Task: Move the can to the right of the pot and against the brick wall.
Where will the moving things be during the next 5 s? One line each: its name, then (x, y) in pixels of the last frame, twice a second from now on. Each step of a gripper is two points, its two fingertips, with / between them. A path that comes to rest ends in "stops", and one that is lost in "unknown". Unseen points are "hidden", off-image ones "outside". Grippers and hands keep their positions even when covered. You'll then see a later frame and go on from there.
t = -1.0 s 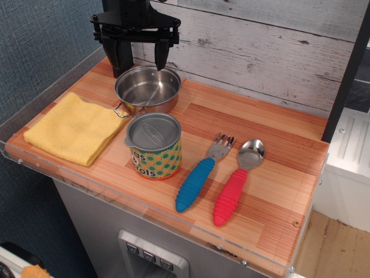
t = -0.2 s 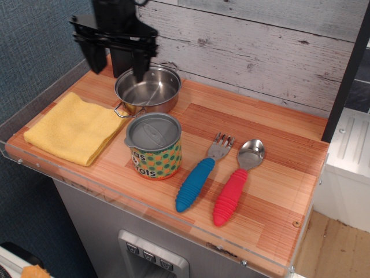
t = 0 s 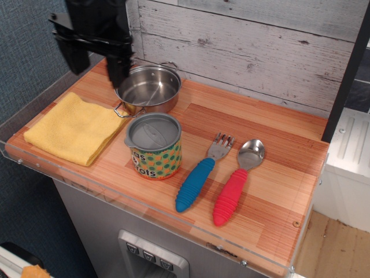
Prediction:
peas and carrots can: (154, 147) (154, 147) (154, 147) (158, 139) (162, 131) (166, 123) (175, 117) (185, 112) (195, 108) (208, 104) (220, 101)
black robot gripper: (79, 74)/(117, 87) (73, 117)/(107, 139) (82, 143)/(109, 173) (97, 137)/(124, 164) (111, 131)/(140, 155) (126, 125)/(156, 147) (138, 113)/(167, 135) (149, 106)/(178, 129) (159, 104)/(188, 126) (173, 101)/(203, 123) (185, 99)/(216, 121)

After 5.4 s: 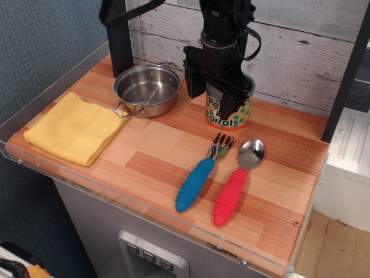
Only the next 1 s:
black robot gripper: (195, 97)/(226, 119) (148, 88)/(184, 105) (100, 78)/(141, 91)

